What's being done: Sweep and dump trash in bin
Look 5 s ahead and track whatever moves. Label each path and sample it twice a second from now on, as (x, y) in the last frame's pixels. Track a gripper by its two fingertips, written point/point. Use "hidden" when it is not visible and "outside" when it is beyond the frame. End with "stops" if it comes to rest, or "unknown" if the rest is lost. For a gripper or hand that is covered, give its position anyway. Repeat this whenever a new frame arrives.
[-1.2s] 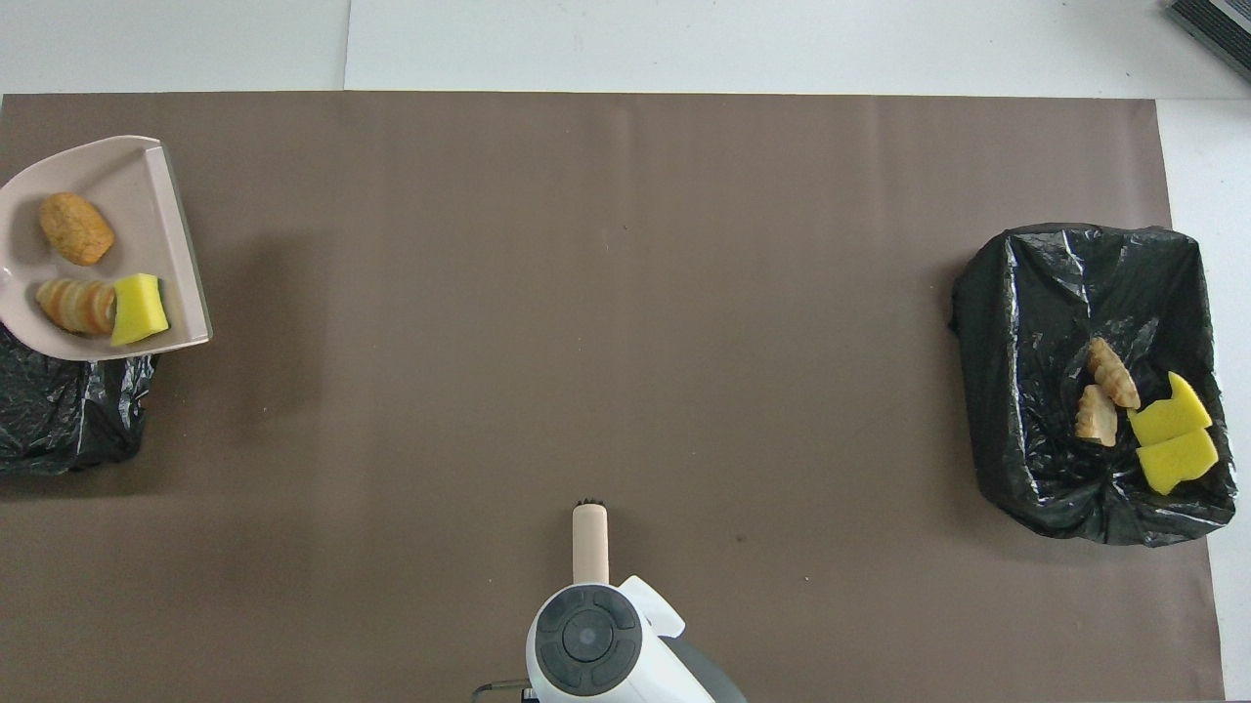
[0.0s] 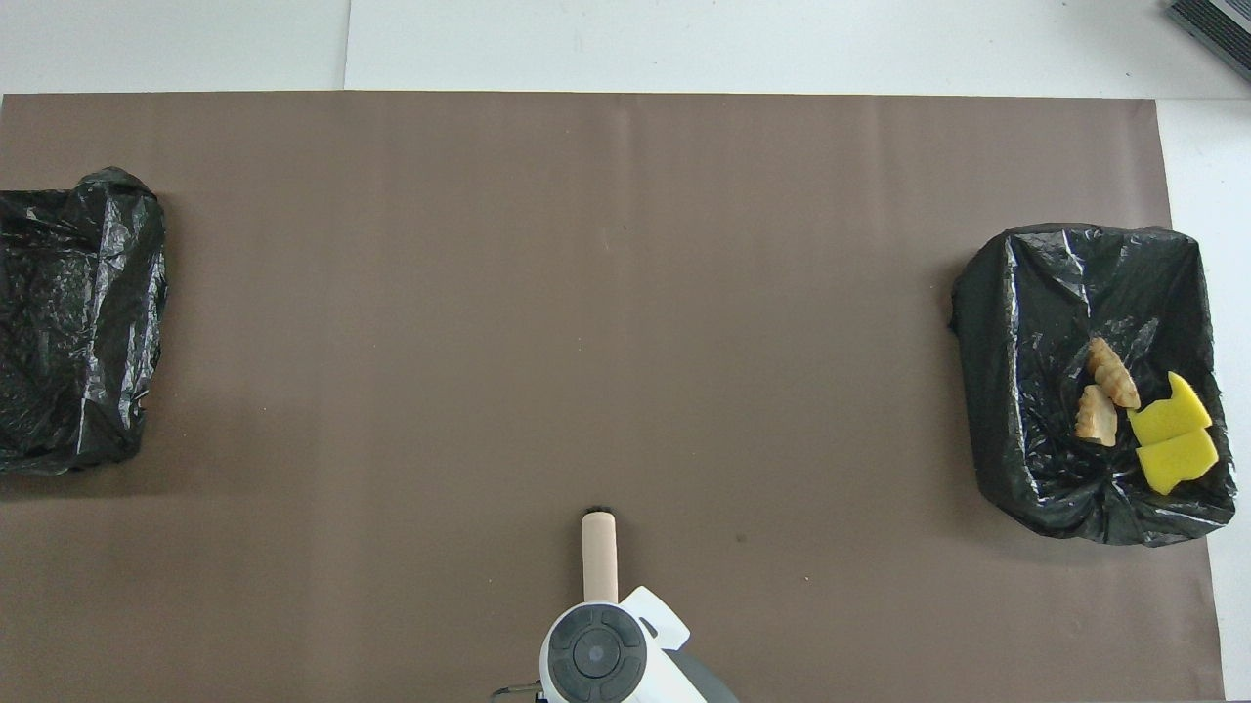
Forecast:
pale pink dustpan: hidden hidden hidden hidden (94, 215) (392, 207) (531, 225) (602, 243) (623, 278) (619, 289) (617, 289)
robot's left gripper: outside outside outside outside outside (317, 279)/(301, 258) (489, 310)/(467, 296) (594, 320)/(570, 315) (631, 351)/(606, 350) (625, 355)/(586, 353) (591, 299)/(513, 295)
robot's right gripper: (618, 701)/(591, 701) (643, 683)/(566, 687) (683, 635)/(599, 634) (785, 582)/(693, 581) (918, 513)/(822, 509) (1030, 454)/(927, 440) (1107, 375)/(1000, 365) (1149, 366)/(1041, 352) (1178, 362)/(1070, 355) (1177, 363)/(1069, 356) (1190, 363)/(1082, 355)

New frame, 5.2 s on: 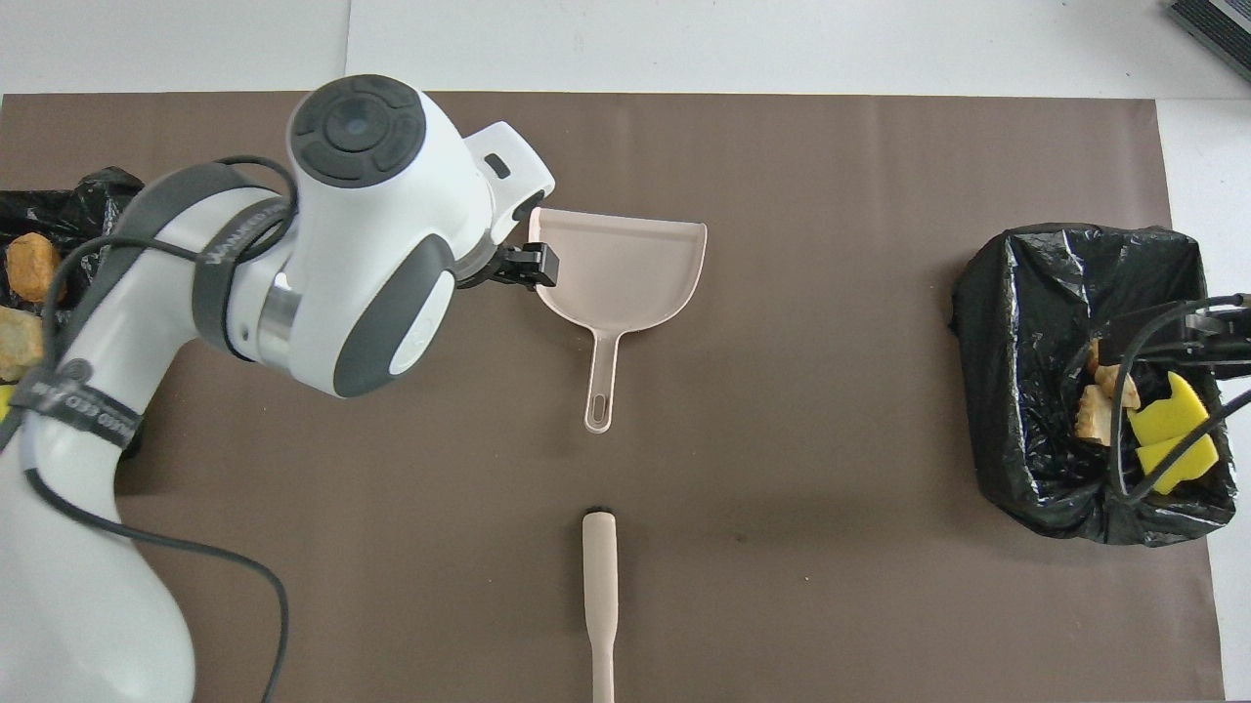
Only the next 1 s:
robot's left gripper: (529, 278)/(445, 272) (334, 321)/(233, 302) (237, 348)/(124, 325)
robot's right gripper: (1216, 366)/(1108, 352) (1224, 366)/(1115, 352) (1166, 362)/(1058, 358)

